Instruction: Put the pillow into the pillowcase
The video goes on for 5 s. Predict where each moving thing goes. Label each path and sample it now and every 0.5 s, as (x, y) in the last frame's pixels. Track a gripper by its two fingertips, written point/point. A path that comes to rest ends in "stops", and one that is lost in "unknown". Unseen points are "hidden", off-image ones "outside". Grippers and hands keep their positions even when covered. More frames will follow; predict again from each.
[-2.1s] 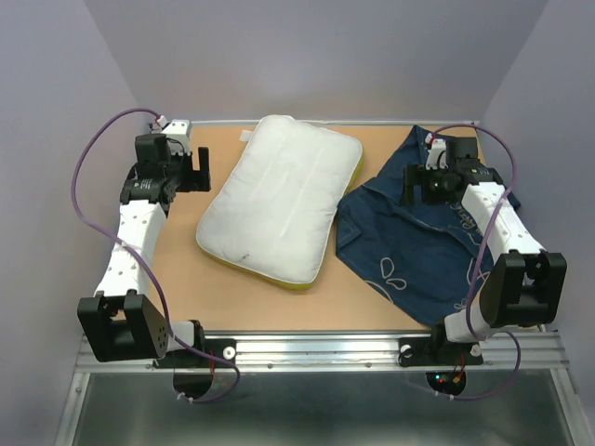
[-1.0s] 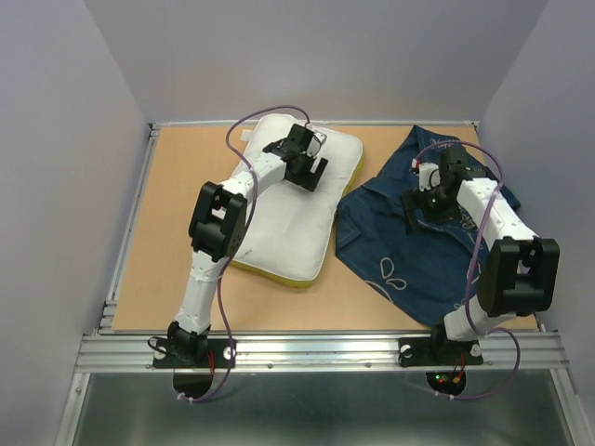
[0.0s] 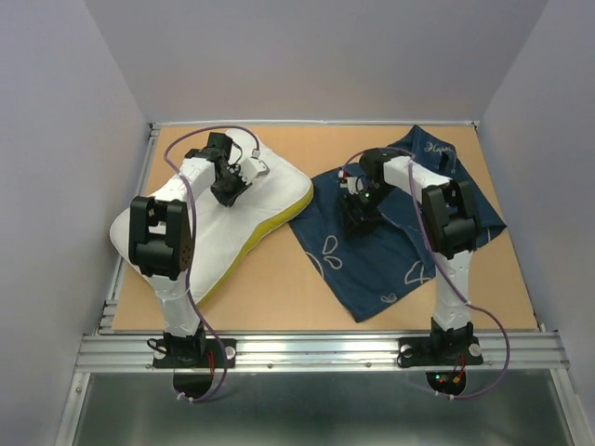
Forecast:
left gripper: (228, 203)/(232, 200) (234, 204)/(243, 196) (282, 216)/(296, 199) (329, 241)/(342, 232) (329, 251)/(341, 244) (324, 255)/(333, 249) (324, 255)/(332, 249) (323, 254)/(332, 249) (322, 253)/(331, 248) (318, 251)/(327, 246) (307, 246)/(316, 241)
right gripper: (350, 235)/(370, 229) (357, 214)/(374, 207) (389, 219)/(403, 211) (401, 226)/(416, 220) (408, 227)/(421, 222) (423, 226)/(430, 223) (417, 220)/(425, 217) (399, 222)/(413, 217) (391, 219)/(403, 215) (400, 202)/(408, 199) (406, 193)/(413, 191)

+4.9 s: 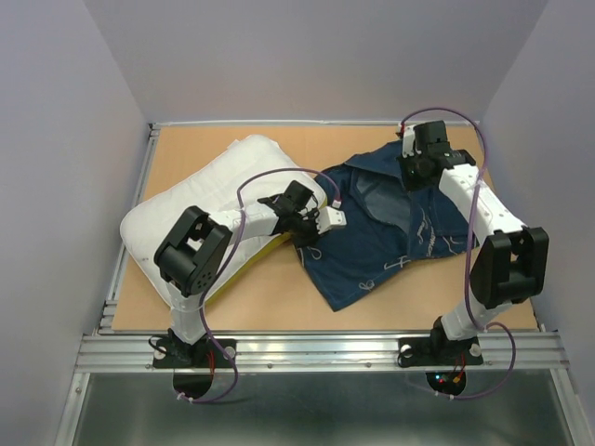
white pillow with yellow edge: (218, 220) (218, 220) (218, 220) (218, 220) (218, 220) (218, 219) (219, 217) (223, 213) (267, 232) (286, 246) (297, 228)
navy blue pillowcase: (382, 217) (381, 218) (379, 218) (378, 218) (377, 217) (377, 217) (376, 219) (375, 223) (380, 230) stops
left gripper: (307, 246)/(316, 241) (307, 247)/(316, 241) (307, 247)/(316, 242) (306, 247)/(316, 241) (298, 244)/(317, 229) (266, 209)/(287, 184) (252, 202)/(272, 182) (239, 196)/(252, 188) (272, 228)/(285, 224) (303, 243)/(316, 241) (318, 230)/(331, 225)
right gripper: (408, 190)/(415, 188) (397, 207)/(407, 203) (388, 216)/(399, 212) (388, 206)/(395, 203) (390, 193)/(397, 191) (390, 196)/(397, 194) (390, 199)/(396, 197) (388, 201)/(395, 199) (389, 200)/(395, 198) (390, 201)/(397, 199) (389, 209)/(396, 207)

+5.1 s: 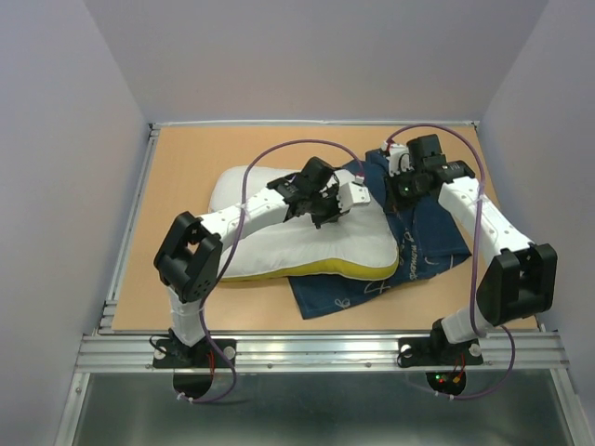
white pillow with yellow edge: (299, 223) (297, 222) (298, 220) (299, 216) (296, 209) (296, 209) (296, 209) (298, 206) (296, 203) (295, 200) (293, 199)
navy blue pillowcase: (380, 234) (384, 226) (386, 224) (387, 219) (377, 206) stops
left gripper: (320, 226)/(334, 220) (319, 237)/(346, 218) (337, 247)/(358, 236) (354, 251)/(368, 248) (353, 231)/(362, 229) (354, 230)/(362, 227) (357, 224)/(365, 221) (363, 212)/(372, 208) (359, 214)/(368, 209) stops
right gripper: (389, 211)/(396, 208) (405, 215)/(421, 214) (413, 230)/(430, 227) (412, 240)/(428, 236) (402, 232)/(415, 231) (398, 237)/(409, 236) (396, 238)/(403, 237) (388, 236)/(395, 236) (384, 236)/(391, 236) (380, 236)/(387, 236) (377, 239)/(383, 239)

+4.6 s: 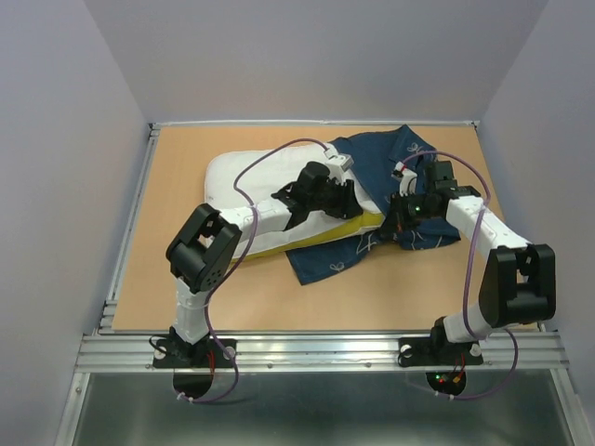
white pillow with yellow edge: (293, 200) (292, 199) (292, 199) (287, 196) (273, 188) (272, 188) (272, 188) (272, 183) stops
navy blue pillowcase: (377, 201) (376, 202) (375, 203) (370, 203) (362, 201) (362, 201) (362, 200) (362, 197) (367, 195) (375, 195) (378, 195)
left gripper: (353, 217)/(362, 212) (359, 218)/(366, 212) (364, 218)/(370, 213) (341, 223)/(349, 211) (298, 230)/(310, 199) (294, 232)/(309, 202) (294, 232)/(309, 200) (295, 226)/(309, 194) stops
right gripper: (379, 237)/(386, 237) (376, 239)/(383, 239) (373, 241)/(380, 241) (363, 238)/(371, 239) (343, 233)/(356, 233) (391, 224)/(407, 221) (386, 183)/(400, 181) (418, 183)/(428, 181) (436, 183)/(447, 181) (439, 174)/(452, 172) (415, 176)/(428, 174)

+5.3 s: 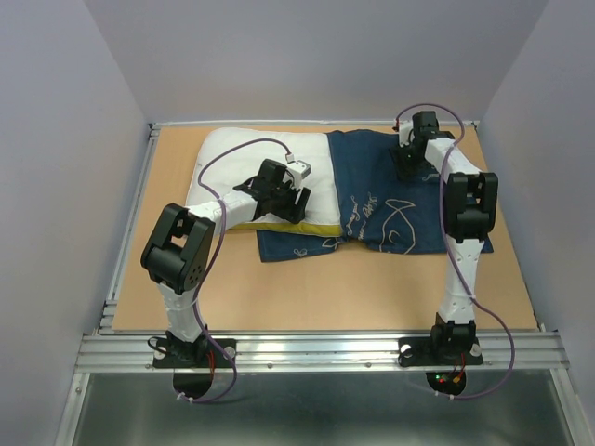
white pillow with yellow edge: (271, 181) (271, 181) (271, 181) (272, 180) (272, 180) (272, 180) (272, 180) (285, 185) (304, 192) (319, 197) (319, 199)
navy blue pillowcase: (380, 195) (379, 194) (379, 194) (381, 193) (384, 192) (388, 192) (389, 192) (395, 191) (405, 189) (413, 188) (415, 189)
left gripper: (296, 223)/(309, 191) (296, 223)/(309, 191) (296, 222)/(309, 190) (297, 222)/(310, 190) (297, 221)/(310, 189) (295, 223)/(307, 191) (290, 251)/(309, 235) (306, 251)/(326, 242) (334, 237)/(347, 229) (355, 225)/(365, 219) (358, 225)/(368, 220)
right gripper: (400, 177)/(412, 176) (387, 178)/(399, 177) (391, 176)/(400, 174) (405, 161)/(412, 159) (428, 140)/(433, 139) (433, 142)/(448, 140) (406, 189)/(424, 188) (403, 203)/(421, 203) (416, 200)/(433, 201) (422, 202)/(439, 204) (403, 215)/(418, 220)

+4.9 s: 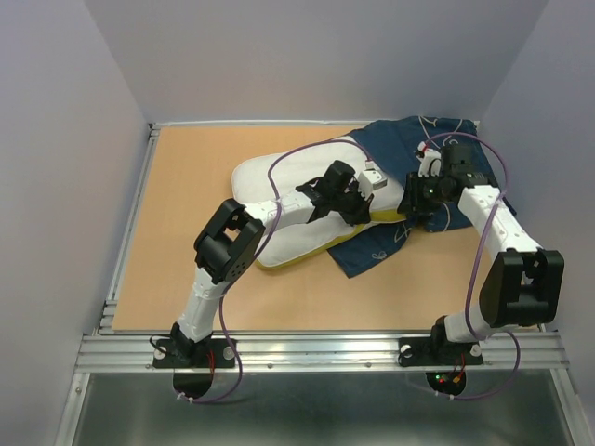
white pillow with yellow edge: (319, 199) (320, 200) (320, 200) (322, 195) (324, 191) (306, 206) (284, 227) (278, 241) (277, 248) (282, 255) (283, 255)
navy blue pillowcase: (415, 189) (416, 189) (416, 190) (417, 202) (418, 215) (417, 240) (406, 255) (400, 262) (398, 265) (399, 273) (400, 273)
left gripper: (358, 225)/(368, 220) (359, 225)/(369, 220) (360, 225)/(370, 221) (359, 226)/(370, 222) (359, 227)/(369, 222) (339, 261)/(355, 238) (310, 211)/(328, 182) (296, 204)/(312, 180) (290, 206)/(303, 198) (294, 216)/(306, 212) (297, 219)/(308, 216)
right gripper: (401, 213)/(417, 219) (411, 221)/(421, 223) (408, 226)/(416, 227) (393, 231)/(401, 232) (378, 236)/(386, 237) (396, 177)/(412, 177) (373, 181)/(386, 180) (359, 187)/(367, 185) (352, 183)/(366, 180) (346, 178)/(364, 173) (347, 194)/(364, 190)

